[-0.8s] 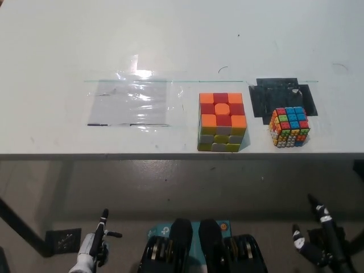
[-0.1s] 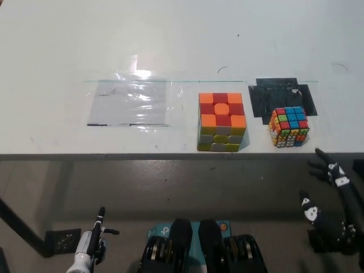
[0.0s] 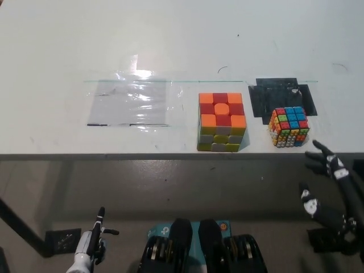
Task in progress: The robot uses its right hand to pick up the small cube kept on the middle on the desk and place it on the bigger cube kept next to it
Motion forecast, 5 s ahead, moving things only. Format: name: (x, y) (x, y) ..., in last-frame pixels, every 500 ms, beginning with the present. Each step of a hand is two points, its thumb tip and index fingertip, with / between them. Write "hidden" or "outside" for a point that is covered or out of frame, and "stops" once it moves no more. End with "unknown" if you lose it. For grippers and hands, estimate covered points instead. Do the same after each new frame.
small multicolored puzzle cube: (289, 127) (289, 127) (289, 127) (289, 127) (291, 125) (293, 122) (288, 123) (284, 124) (283, 124) (287, 117) (286, 103)
left robot hand: (119, 233)/(103, 208) (117, 233)/(102, 208) (117, 231)/(100, 206) (117, 229)/(100, 203) (117, 226)/(100, 200) (117, 219)/(101, 194) (118, 212)/(102, 186) (119, 208)/(103, 183) stops
right robot hand: (301, 183)/(313, 140) (298, 132)/(309, 82) (284, 134)/(294, 79) (269, 139)/(276, 87) (272, 133)/(276, 88) (273, 130)/(280, 90) (264, 127)/(271, 89) (258, 127)/(266, 98) (257, 126)/(267, 107) (264, 120)/(275, 100) (265, 110)/(272, 86)

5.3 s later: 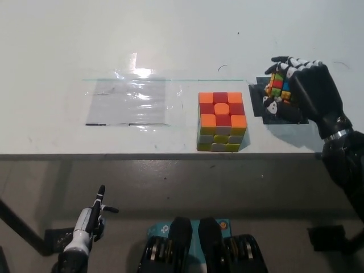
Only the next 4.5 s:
small multicolored puzzle cube: (285, 90) (266, 68) (237, 88) (231, 103) (229, 102) (223, 100) (208, 98) stops
left robot hand: (119, 211)/(103, 185) (118, 216)/(102, 190) (118, 216)/(103, 190) (118, 216)/(103, 190) (118, 216)/(104, 190) (119, 217)/(105, 191) (119, 217)/(105, 191) (120, 217)/(105, 191) (122, 220)/(107, 194) (121, 221)/(106, 195)
right robot hand: (264, 98)/(265, 73) (237, 68)/(242, 48) (208, 89)/(213, 68) (204, 105)/(208, 88) (203, 104)/(207, 86) (197, 107)/(201, 85) (183, 132)/(185, 69) (192, 121)/(196, 63) (220, 142)/(229, 75) (273, 186)/(292, 131)

